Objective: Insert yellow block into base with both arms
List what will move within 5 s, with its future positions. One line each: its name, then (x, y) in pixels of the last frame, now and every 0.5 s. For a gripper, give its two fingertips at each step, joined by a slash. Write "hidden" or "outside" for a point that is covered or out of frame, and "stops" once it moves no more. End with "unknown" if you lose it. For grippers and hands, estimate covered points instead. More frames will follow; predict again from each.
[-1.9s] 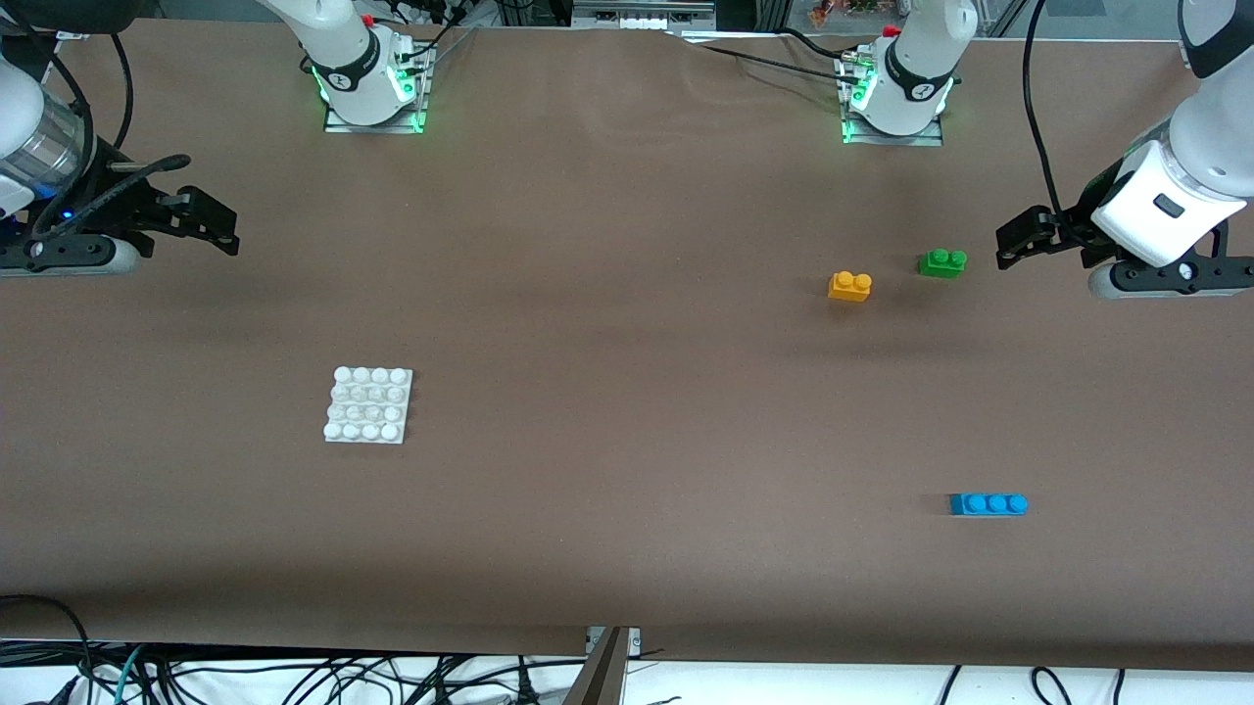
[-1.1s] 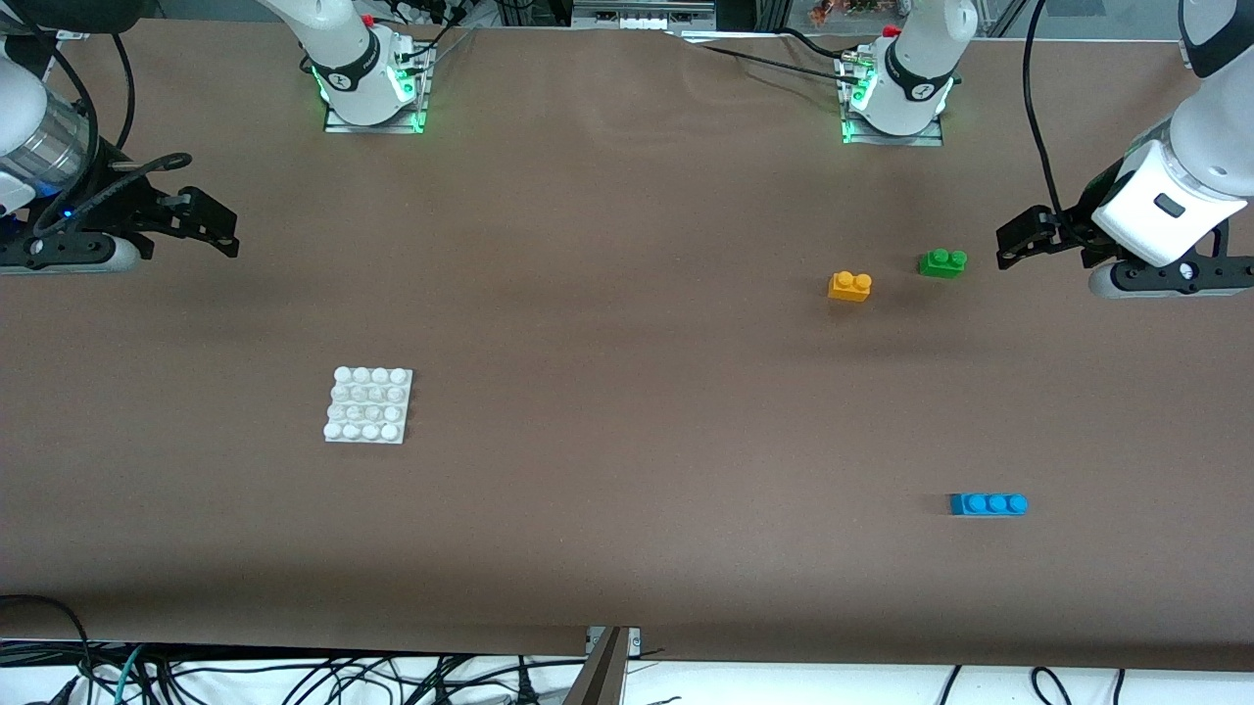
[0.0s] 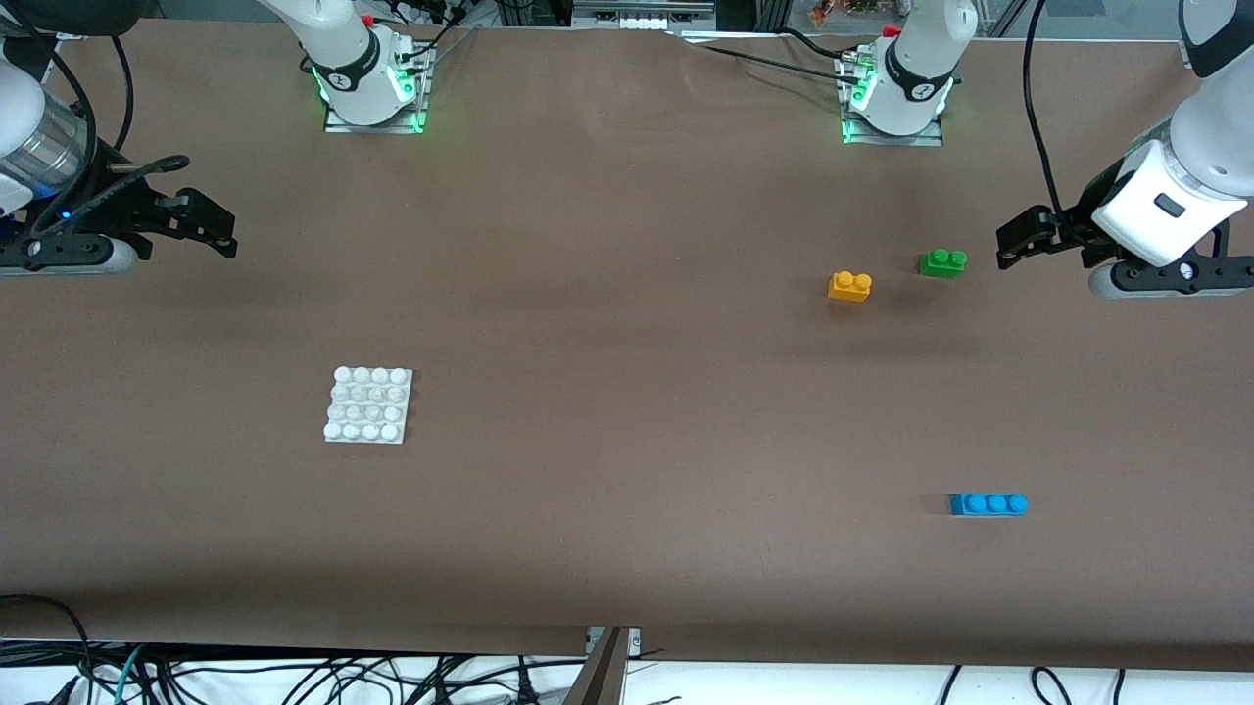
robot's right gripper: (153, 253)/(230, 252) (153, 253)/(230, 252) (153, 253)/(230, 252) (153, 253)/(230, 252) (149, 254)/(227, 253) (166, 267)/(241, 266) (195, 291)/(265, 290) (246, 342)/(307, 342) (281, 376)/(334, 378) (304, 392)/(353, 397) (313, 400)/(361, 405)

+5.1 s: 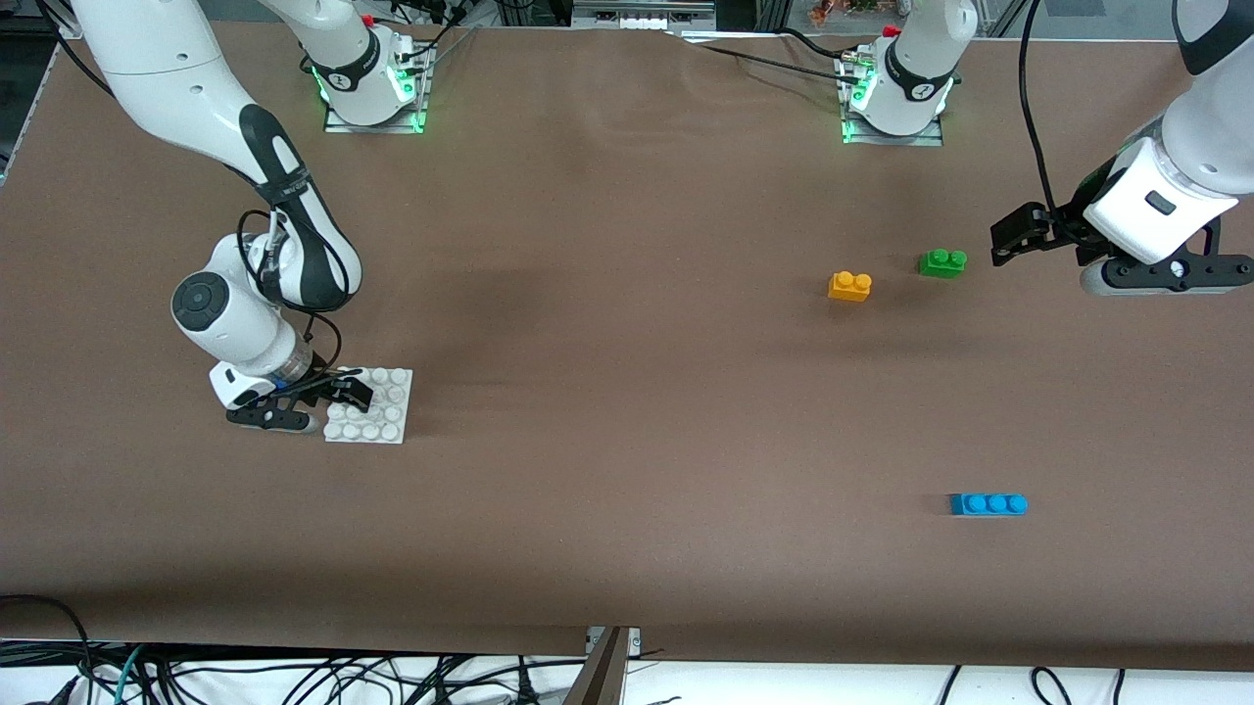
white studded base plate: (368, 405) (368, 406) (365, 407) (392, 407) (451, 407) (512, 406) (576, 393) (639, 380) (678, 365) (689, 359) (688, 360)
robot's right gripper: (316, 401)/(364, 406) (319, 403)/(363, 408) (325, 406)/(359, 410) (354, 410)/(389, 412) (404, 411)/(439, 411) (476, 410)/(511, 410) (540, 403)/(575, 403) (604, 383)/(639, 382) (649, 366)/(684, 363) (647, 367)/(685, 363) (641, 373)/(685, 373)

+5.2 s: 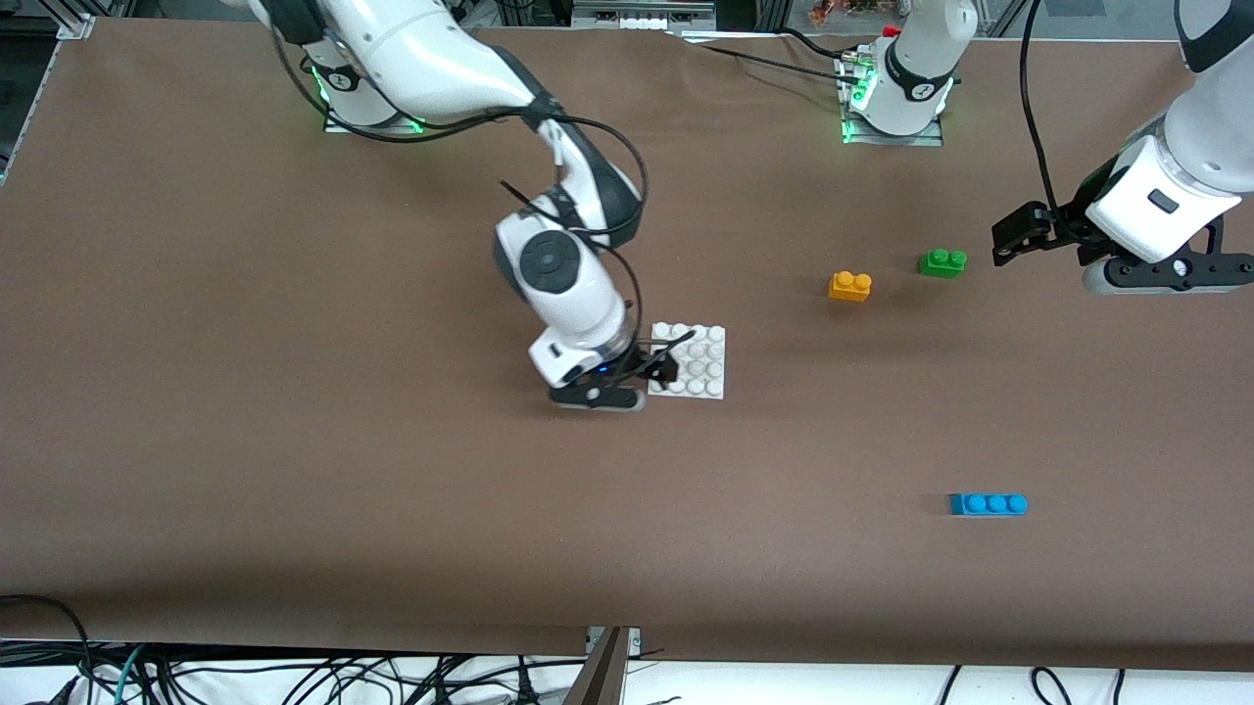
robot's left gripper: (998, 258)/(1077, 256) (999, 258)/(1078, 256) (998, 264)/(1076, 261) (994, 283)/(1069, 280) (935, 282)/(1007, 285) (887, 261)/(950, 266) (857, 265)/(913, 272) (823, 274)/(872, 281) stops
robot's right gripper: (611, 379)/(662, 382) (369, 361)/(434, 365) (214, 266)/(287, 266) (201, 261)/(277, 259) (189, 256)/(267, 255) stops

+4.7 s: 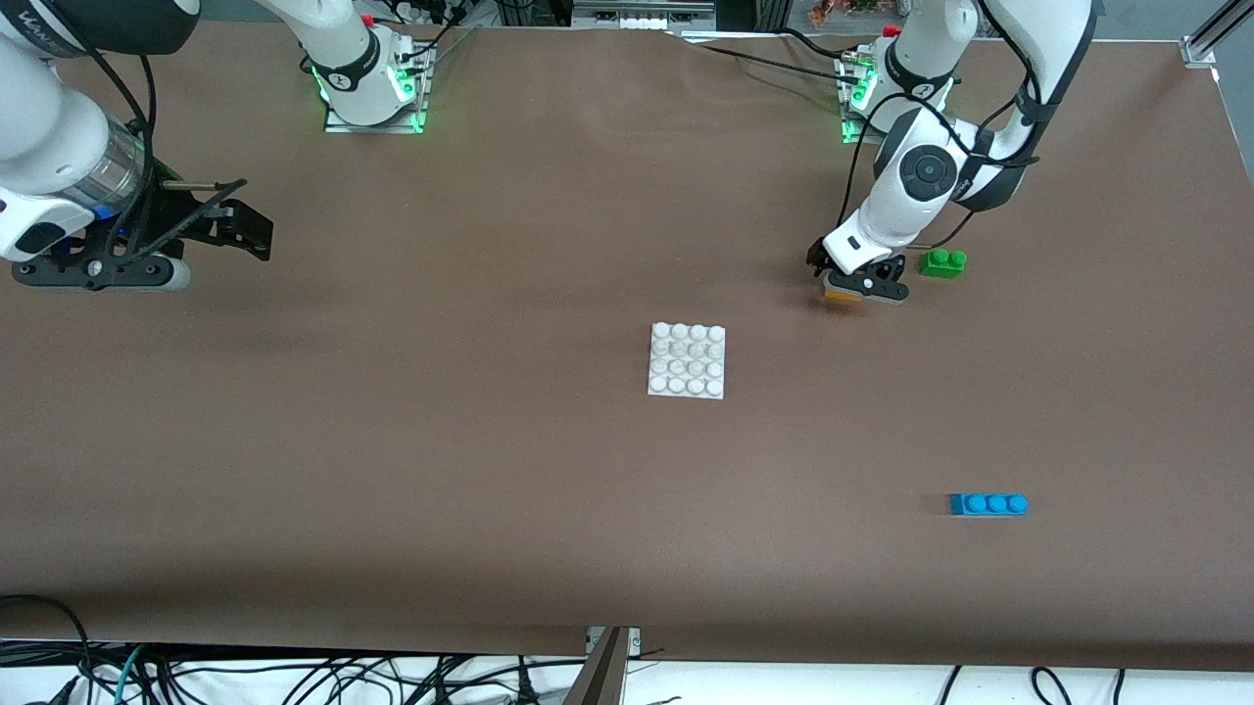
yellow block: (844, 288) (844, 288) (844, 288) hidden hidden hidden hidden (698, 343) stops
robot's left gripper: (819, 273)/(867, 283) (823, 278)/(872, 288) (829, 282)/(864, 291) (836, 291)/(872, 299) (840, 291)/(881, 296) (769, 308)/(811, 311) (681, 337)/(719, 339) (674, 335)/(711, 339) stops

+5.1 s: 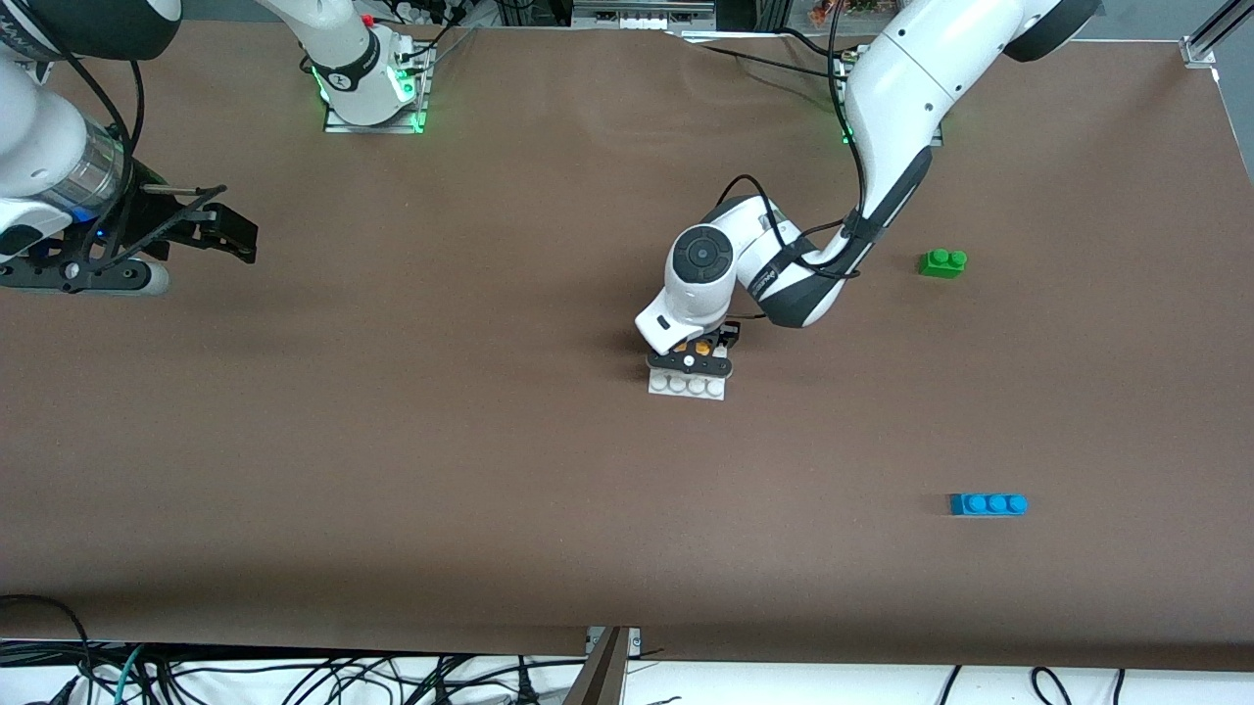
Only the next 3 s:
robot's left gripper: (673, 340)/(708, 344) (673, 341)/(712, 346) (664, 348)/(718, 352) (751, 323)/(817, 315) (875, 302)/(952, 296) (1014, 285)/(1091, 287) (1022, 265)/(1100, 268)

